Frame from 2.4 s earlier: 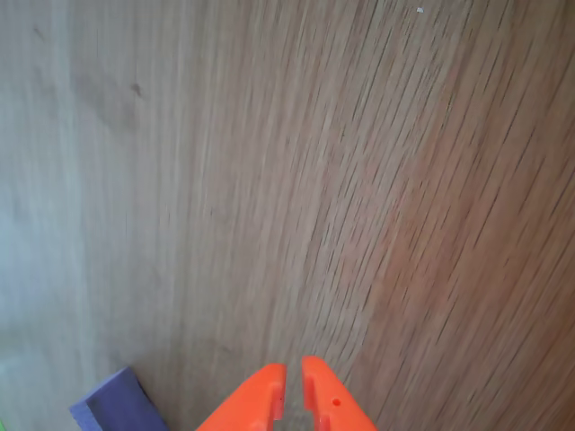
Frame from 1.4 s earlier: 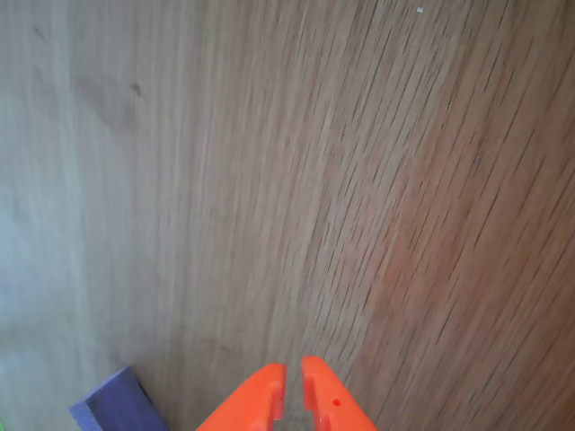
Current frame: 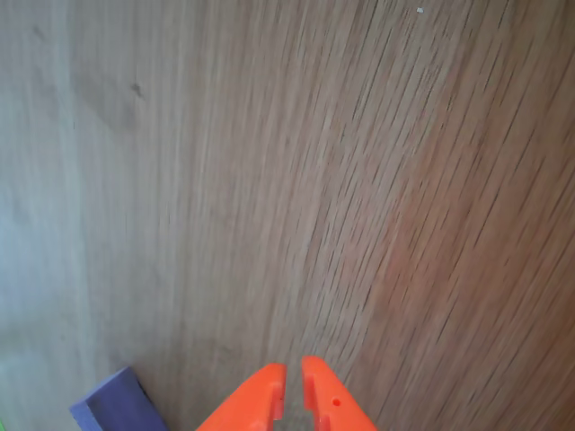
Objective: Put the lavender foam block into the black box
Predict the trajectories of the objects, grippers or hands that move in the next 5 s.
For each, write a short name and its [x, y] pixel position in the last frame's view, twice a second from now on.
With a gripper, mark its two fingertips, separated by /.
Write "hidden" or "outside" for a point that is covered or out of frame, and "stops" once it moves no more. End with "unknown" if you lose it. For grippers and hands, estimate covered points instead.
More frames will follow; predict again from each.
lavender foam block: [122, 415] [125, 412] [128, 409] [235, 361] [273, 344] [295, 318] [316, 266] [336, 229] [345, 260] [327, 302] [337, 299]

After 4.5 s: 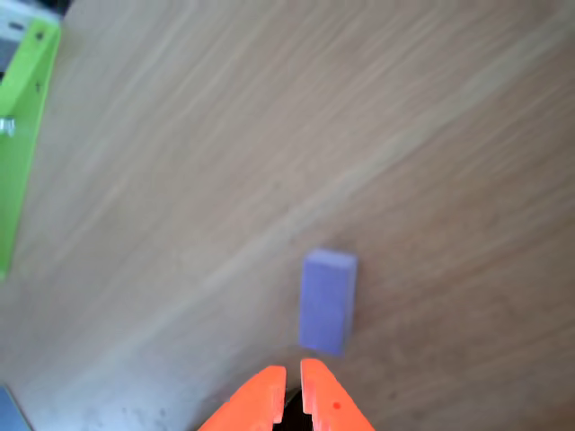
lavender foam block: [327, 302] [337, 299] [350, 280] [363, 261] [348, 246] [335, 239] [359, 265] [357, 278] [337, 283] [317, 289] [327, 266]
orange gripper: [279, 367]/[307, 359] [279, 365]/[307, 357] [279, 365]/[307, 358] [279, 365]/[306, 358] [273, 364]/[307, 358] [268, 362]/[307, 357] [275, 364]/[306, 357] [245, 364]/[306, 356] [191, 364]/[307, 356] [137, 363]/[308, 356] [136, 362]/[308, 356]

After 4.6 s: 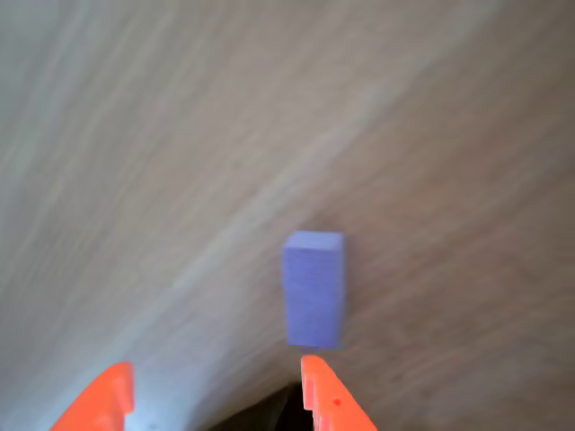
lavender foam block: [314, 290] [331, 260] [348, 230] [354, 213] [313, 246] [301, 276] [296, 305] [291, 335] [236, 344] [213, 359] [237, 380]
orange gripper: [127, 363]/[308, 356] [138, 362]/[308, 357] [149, 361]/[309, 358] [159, 360]/[309, 358] [161, 360]/[310, 359] [152, 362]/[309, 360] [140, 364]/[308, 361] [128, 365]/[307, 362] [134, 364]/[309, 360] [139, 363]/[309, 359] [144, 362]/[308, 360]

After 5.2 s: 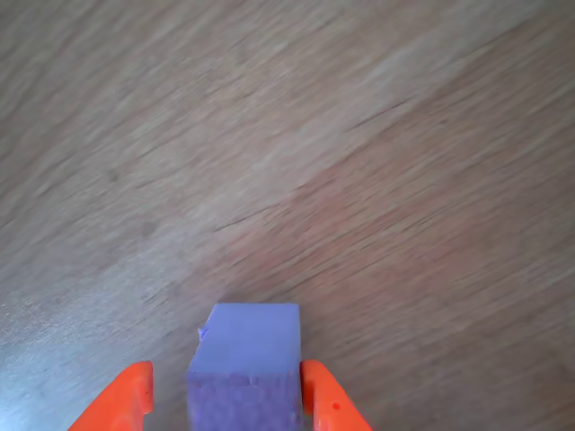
lavender foam block: [246, 388] [253, 387] [259, 387] [264, 386] [264, 385] [264, 385] [264, 385] [299, 343] [324, 311] hidden hidden
orange gripper: [146, 362]/[307, 361] [171, 360]/[310, 359] [197, 357]/[312, 356] [217, 355]/[315, 354] [217, 355]/[315, 353] [217, 354]/[315, 352] [217, 354]/[315, 351] [181, 356]/[311, 354] [170, 359]/[308, 356] [212, 361]/[308, 356] [254, 363]/[308, 357]

